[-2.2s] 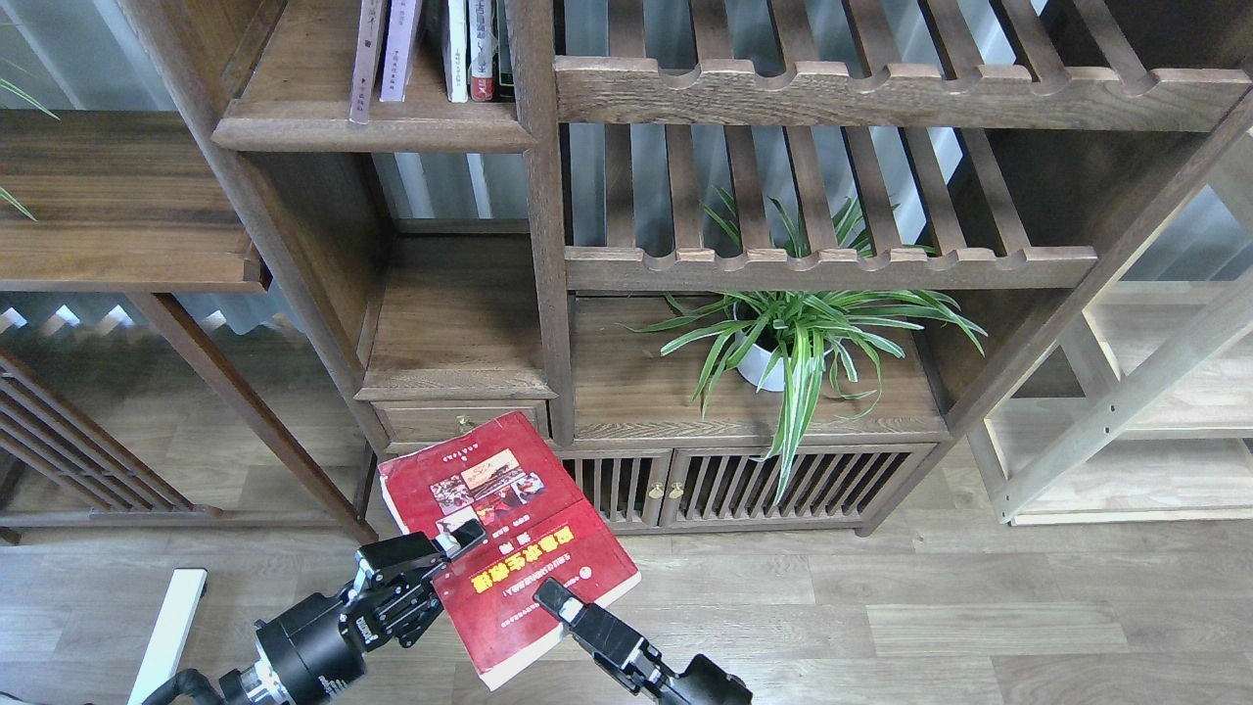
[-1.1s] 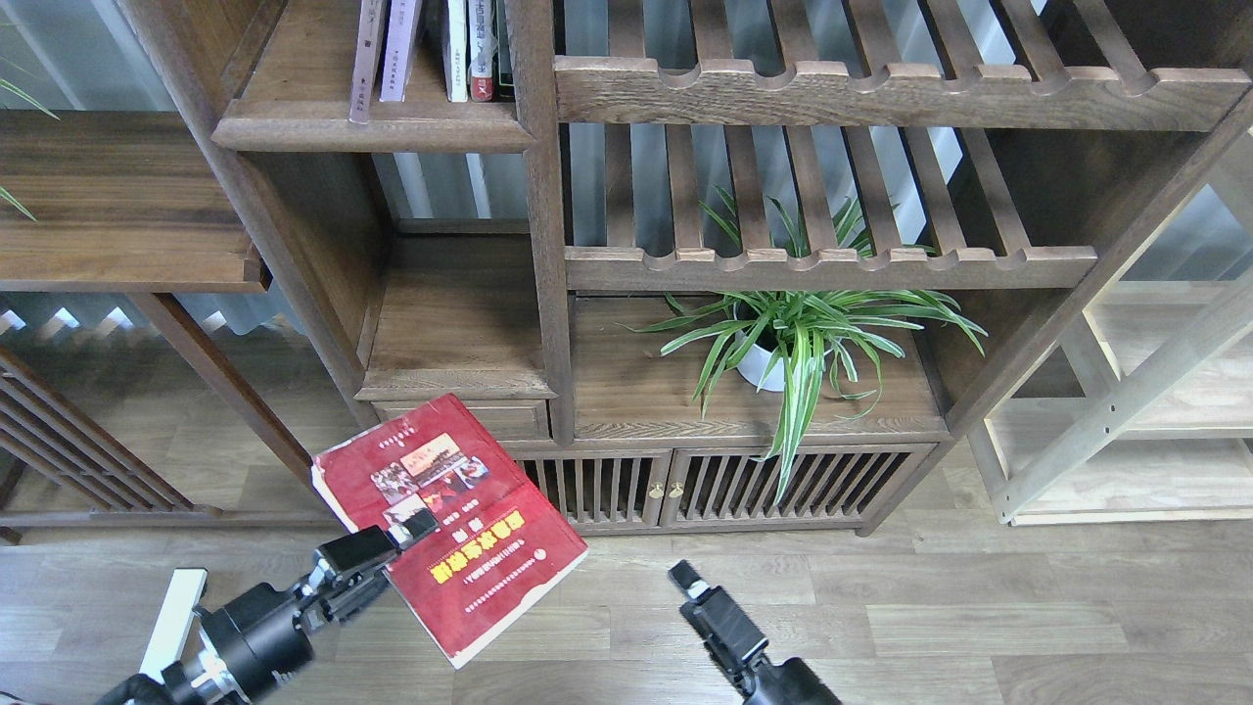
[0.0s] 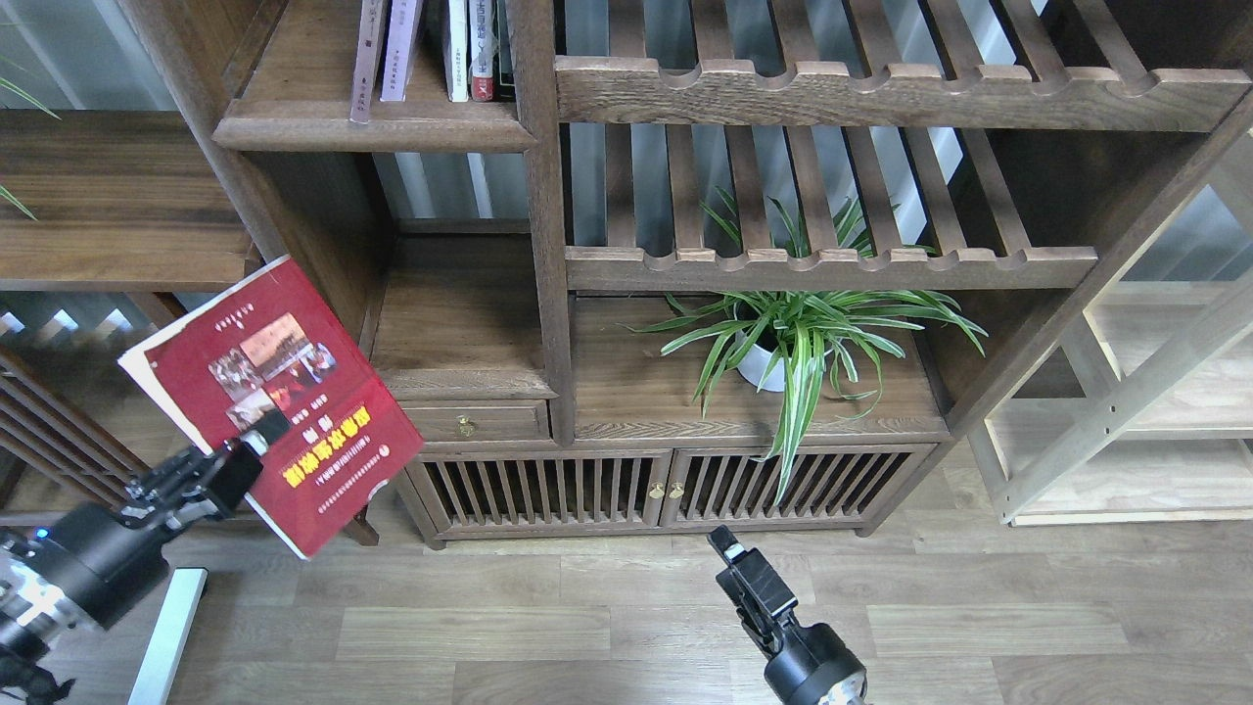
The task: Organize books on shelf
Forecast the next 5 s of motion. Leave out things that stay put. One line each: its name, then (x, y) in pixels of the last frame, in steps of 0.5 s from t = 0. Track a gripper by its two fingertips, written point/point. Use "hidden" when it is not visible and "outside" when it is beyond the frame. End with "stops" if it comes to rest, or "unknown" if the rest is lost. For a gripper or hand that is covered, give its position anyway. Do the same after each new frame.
red book: (272, 403) (219, 289) (170, 163) (131, 80) (107, 33) (127, 6) (175, 0) (234, 0) (253, 0) (262, 0) (271, 0)
robot's left gripper: (287, 422)/(287, 422) (205, 319)/(205, 319) (167, 209)/(167, 209) (146, 101)/(146, 101) (123, 50)/(123, 50) outside outside outside outside outside outside
robot's right gripper: (754, 534)/(687, 578) (751, 525)/(685, 569) (752, 523)/(686, 567) (753, 524)/(687, 568) (750, 524)/(684, 568) (749, 508)/(684, 552) (749, 496)/(683, 540) (755, 504)/(687, 545) (796, 516)/(728, 556) (826, 520)/(758, 559) (838, 543)/(771, 581)

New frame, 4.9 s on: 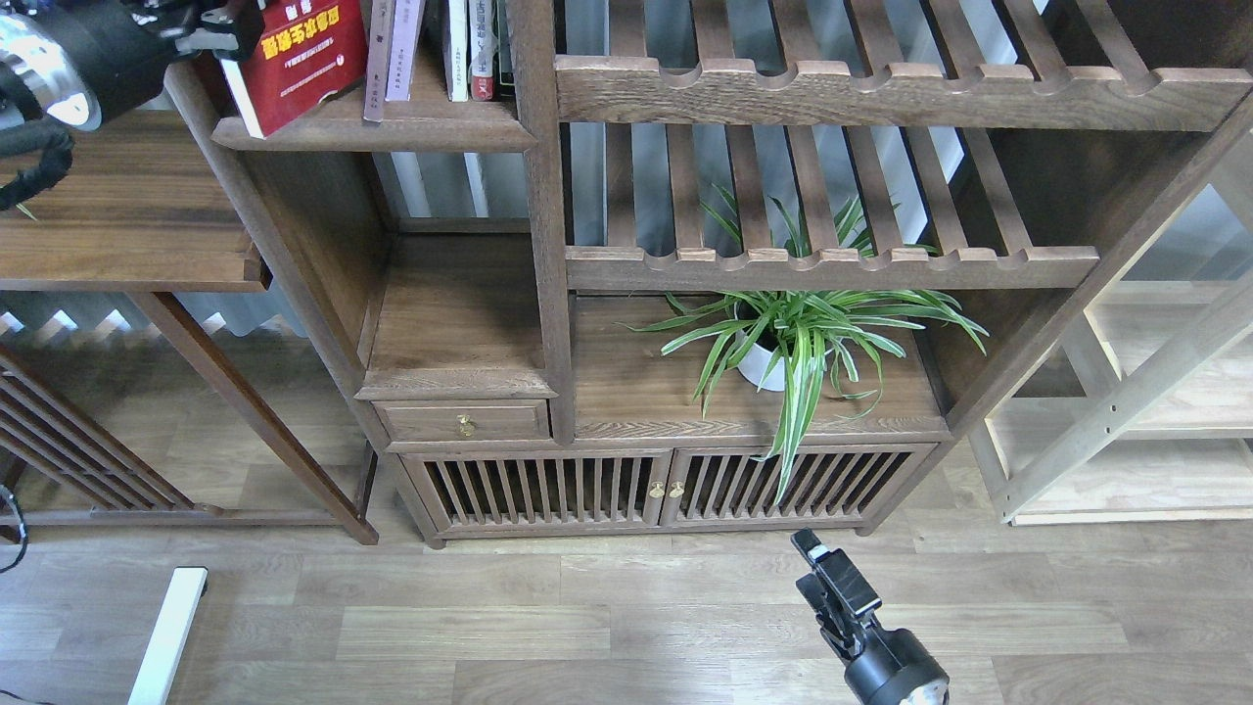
red book: (270, 0) (276, 0) (290, 0) (300, 0) (308, 0) (321, 0) (324, 0) (311, 0) stops
robot's left gripper: outside outside outside outside outside outside outside outside outside/(308, 3) outside/(298, 12) outside/(320, 31)
robot's right gripper: (836, 539)/(769, 577) (846, 554)/(778, 592) (847, 560)/(779, 597) (860, 563)/(792, 599) (859, 565)/(791, 601) (863, 576)/(795, 612) (864, 581)/(795, 617) (861, 590)/(792, 625) (863, 600)/(794, 635) (863, 605)/(794, 640) (866, 612)/(797, 648)

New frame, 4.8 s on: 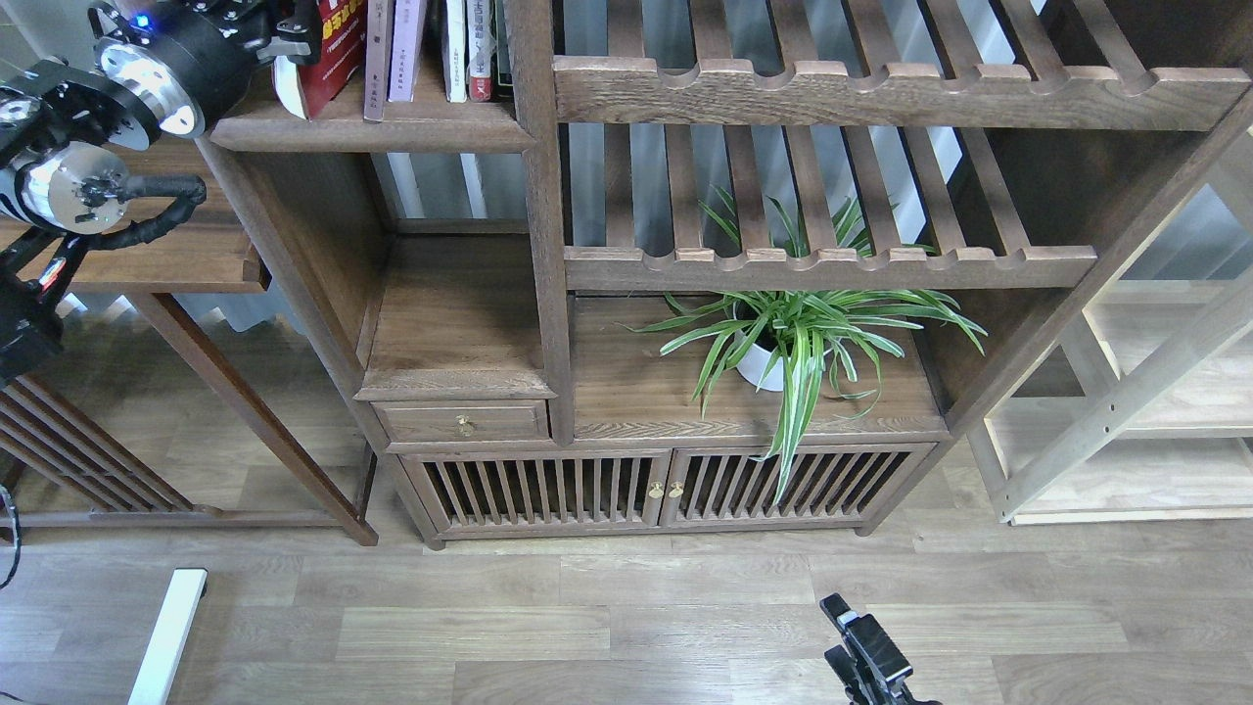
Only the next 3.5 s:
robot's left gripper: outside/(316, 33) outside/(311, 1) outside/(304, 4) outside/(324, 1) outside/(343, 30) outside/(399, 51) (419, 78)/(469, 187) (432, 169)/(488, 264)
robot's right gripper: (866, 611)/(797, 647) (862, 613)/(793, 649) (860, 616)/(792, 653) (860, 613)/(791, 649) (857, 601)/(788, 637) (845, 505)/(775, 547) (857, 352)/(781, 394) (858, 207)/(774, 257)

